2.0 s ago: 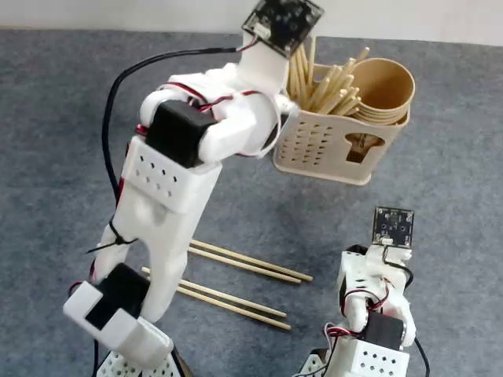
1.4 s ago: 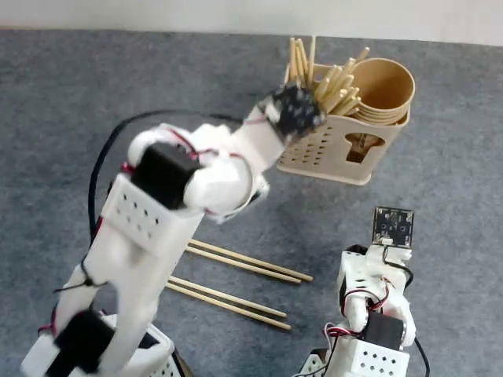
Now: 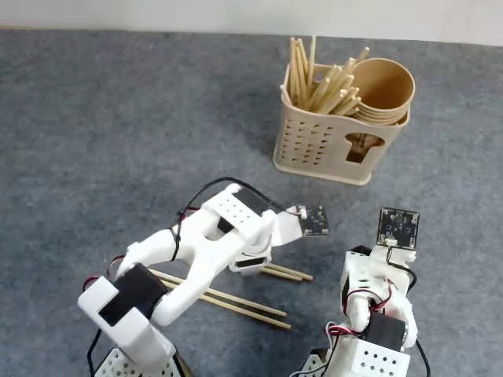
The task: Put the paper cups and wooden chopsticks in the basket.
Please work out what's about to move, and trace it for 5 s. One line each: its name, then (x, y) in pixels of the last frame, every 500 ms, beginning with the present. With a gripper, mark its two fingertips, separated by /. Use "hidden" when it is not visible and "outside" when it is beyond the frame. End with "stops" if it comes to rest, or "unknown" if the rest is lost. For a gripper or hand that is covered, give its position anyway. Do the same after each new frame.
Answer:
wooden chopstick: (239, 257) (230, 247) (216, 215) (244, 140) (285, 61) (313, 32) (323, 33) (324, 36) (321, 73) (319, 100) (320, 102)
wooden chopstick: (228, 259) (218, 253) (206, 223) (235, 148) (280, 70) (310, 42) (319, 43) (319, 46) (322, 79) (325, 101) (325, 101)
left gripper: (240, 251)/(243, 267) (233, 244)/(234, 252) (219, 210)/(223, 217) (245, 131)/(251, 136) (284, 47)/(295, 51) (312, 19)/(325, 23) (321, 25)/(334, 29) (319, 32)/(332, 36) (304, 31)/(326, 37) (280, 54)/(307, 64) (241, 140)/(263, 154)

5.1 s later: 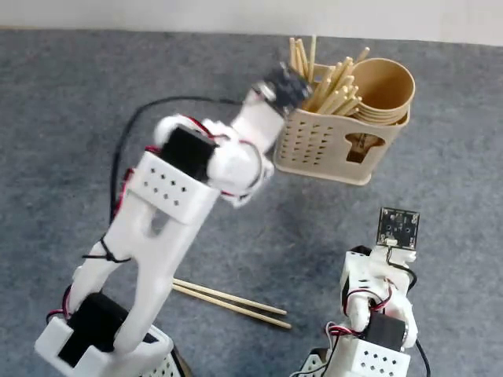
wooden chopstick: (214, 292) (214, 292) (214, 292) (213, 292) (209, 285) (207, 274) (207, 274) (207, 273) hidden hidden hidden
wooden chopstick: (219, 302) (219, 302) (219, 302) (217, 301) (213, 292) (211, 283) stops
left gripper: (231, 163)/(251, 177) (212, 221)/(229, 237) (217, 263)/(226, 281) (221, 286)/(225, 303) (218, 268)/(222, 277) (212, 247)/(217, 255) (213, 255)/(218, 266) (214, 264)/(220, 277) (226, 219)/(231, 229) (237, 175)/(242, 180) (284, 82)/(292, 86)

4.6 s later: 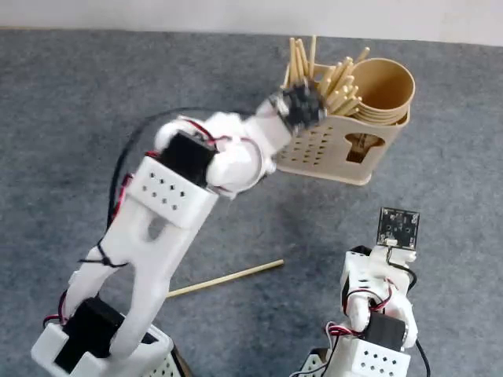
wooden chopstick: hidden (314, 38) hidden hidden hidden (322, 106) stops
left gripper: (240, 166)/(244, 170) (295, 61)/(304, 65) (340, 8)/(351, 10) (335, 30)/(348, 34) (303, 80)/(318, 89) (270, 130)/(288, 143) (251, 201)/(267, 214) (219, 252)/(231, 268) (212, 268)/(223, 284) (212, 271)/(218, 279) (217, 268)/(222, 274)

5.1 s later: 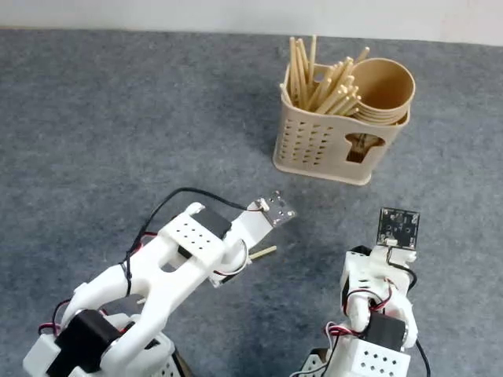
wooden chopstick: (207, 276) hidden hidden hidden (296, 80) (321, 37) (314, 73) (306, 110) (306, 117) stops
left gripper: (219, 267)/(223, 273) (224, 263)/(229, 269) (226, 241)/(231, 247) (258, 171)/(263, 177) (290, 79)/(300, 83) (322, 24)/(334, 28) (306, 43)/(321, 50) (289, 62)/(308, 71) (248, 108)/(269, 119) (185, 154)/(205, 158) (162, 192)/(178, 194)

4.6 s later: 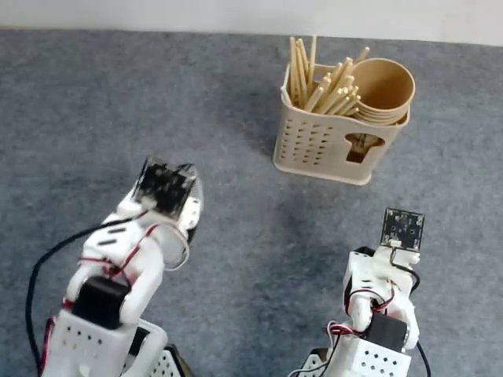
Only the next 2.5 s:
left gripper: (173, 163)/(193, 166) (159, 199)/(174, 201) (145, 235)/(156, 237) (134, 264)/(141, 265) stops
right gripper: (365, 261)/(373, 263) (364, 268)/(372, 270) (363, 274)/(371, 277) (362, 280)/(369, 282) stops

